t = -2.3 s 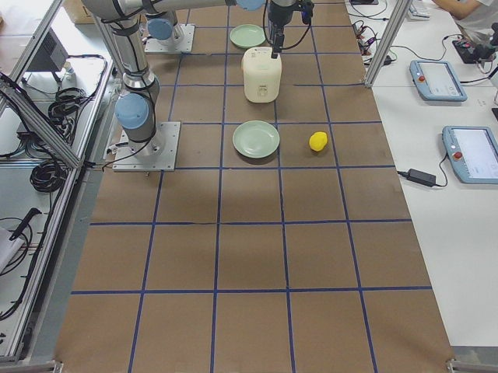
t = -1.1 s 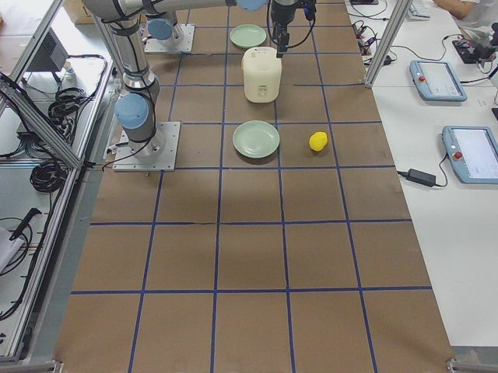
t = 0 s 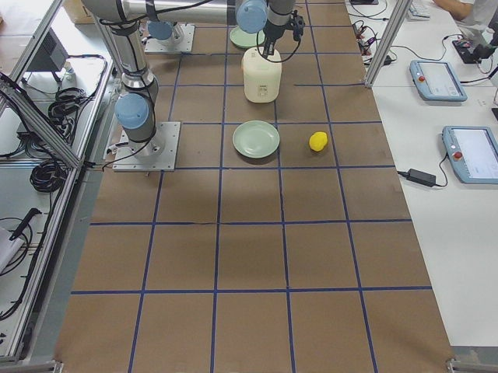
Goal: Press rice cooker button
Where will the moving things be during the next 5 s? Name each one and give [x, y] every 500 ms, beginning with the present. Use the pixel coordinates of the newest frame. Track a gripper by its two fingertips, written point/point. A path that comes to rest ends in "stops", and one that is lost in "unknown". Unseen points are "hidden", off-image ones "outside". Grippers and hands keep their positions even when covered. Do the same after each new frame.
cream rice cooker lid: [262, 60] [262, 60] [262, 60] [262, 60] [262, 60] [262, 60] [262, 60] [262, 60] [262, 60] [262, 51] [262, 41]
black robot gripper: [265, 58]/[266, 56] [261, 60]/[263, 59] [258, 63]/[260, 62] [258, 64]/[259, 64] [259, 66]/[261, 65] [261, 68]/[262, 67] [262, 70]/[263, 68] [262, 71]/[263, 70] [262, 72]/[264, 71] [262, 68]/[264, 67] [263, 64]/[264, 63]

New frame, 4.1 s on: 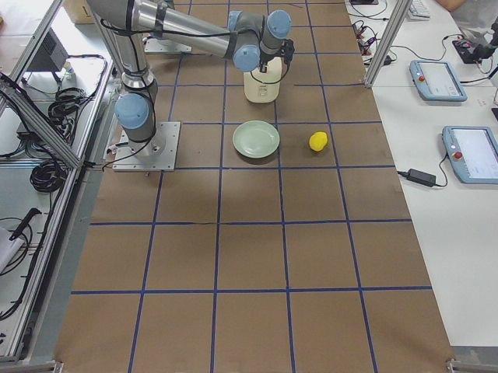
cream rice cooker lid: [262, 60] [262, 50] [262, 40] [262, 33] stops
black robot gripper: [262, 72]/[264, 72] [263, 68]/[264, 67] [263, 63]/[264, 62] [264, 59]/[265, 57] [265, 56]/[267, 55] [260, 60]/[262, 58] [263, 58]/[265, 56] [266, 55]/[267, 54] [268, 54]/[270, 53] [267, 55]/[268, 54] [265, 57]/[266, 55]

